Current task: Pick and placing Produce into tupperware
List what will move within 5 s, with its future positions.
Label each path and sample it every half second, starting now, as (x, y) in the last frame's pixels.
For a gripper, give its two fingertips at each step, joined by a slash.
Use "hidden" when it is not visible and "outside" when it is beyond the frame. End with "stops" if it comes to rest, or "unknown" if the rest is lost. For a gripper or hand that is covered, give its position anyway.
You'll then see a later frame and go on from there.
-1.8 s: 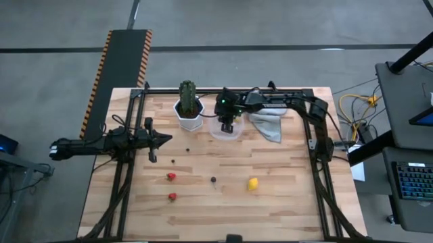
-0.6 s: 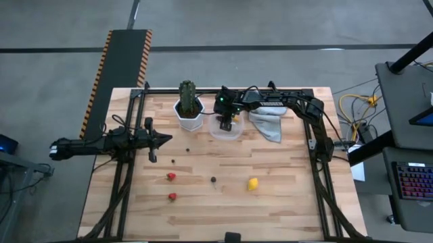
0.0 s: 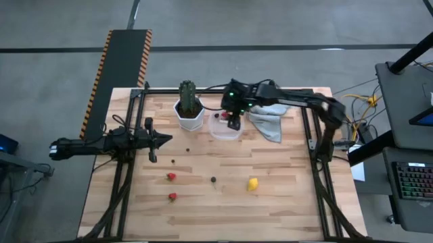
robot's right gripper: (225, 120)/(226, 114) (253, 149)/(251, 140) (270, 179)/(263, 168) (265, 180)/(259, 168) (260, 187)/(254, 176) (256, 191)/(250, 180) (256, 191)/(250, 180) (253, 190)/(248, 180) (253, 189)/(249, 181) (252, 188)/(248, 180) (241, 171)/(238, 163)

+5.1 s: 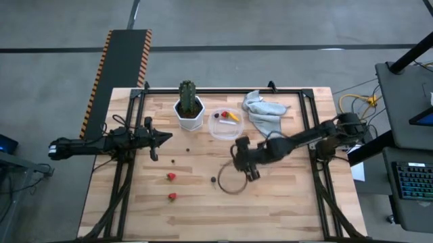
robot's right gripper: (238, 164)/(235, 156) (227, 125)/(227, 117) (221, 124)/(221, 117) (220, 125)/(220, 118) (221, 126)/(221, 119) (222, 127)/(222, 119) (221, 121)/(222, 113) (227, 144)/(225, 133) (223, 179)/(222, 168) (212, 185)/(212, 175) (212, 187)/(212, 177)

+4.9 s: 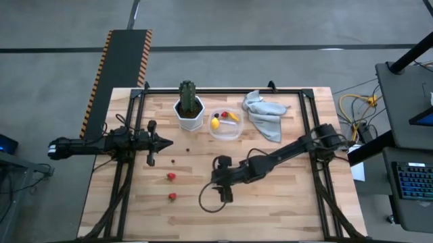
robot's right gripper: (212, 187)/(212, 177) (213, 185)/(213, 175) (213, 184)/(214, 174) (213, 184)/(213, 174) (213, 184)/(213, 174) (213, 185)/(213, 175) (213, 182)/(213, 178) (214, 181)/(214, 180) (214, 181)/(214, 181) (214, 173)/(214, 171) (254, 156)/(253, 154)

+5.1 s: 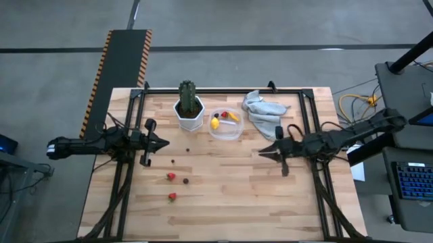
robot's left gripper: (169, 143)/(169, 143) (172, 139)/(172, 142) (185, 147)/(184, 153) (184, 159)/(183, 165) (186, 173)/(186, 178) (185, 176)/(185, 182) (187, 179)/(188, 185) (185, 178)/(186, 184) (175, 175)/(176, 180) (168, 177)/(170, 182) (167, 175)/(169, 180)

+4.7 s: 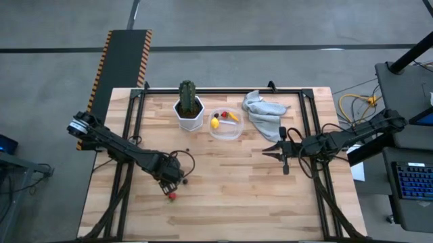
robot's left gripper: (166, 177)/(169, 182) (168, 175)/(170, 180) (167, 176)/(170, 181) (168, 176)/(170, 181) (168, 176)/(170, 180) (170, 179)/(170, 179) (173, 178)/(173, 178) (200, 154)/(200, 154) (221, 130)/(221, 130) (223, 126)/(223, 126) (222, 124)/(222, 124)

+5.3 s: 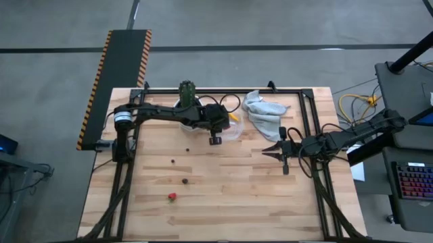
robot's left gripper: (222, 126)/(222, 126) (222, 126)/(222, 126) (222, 127)/(222, 127) (224, 124)/(224, 128) (204, 137)/(205, 141) (187, 171)/(189, 175) (176, 202)/(178, 204) (170, 209)/(172, 211) (168, 207)/(173, 211) (167, 202)/(173, 206) (168, 200)/(175, 204)

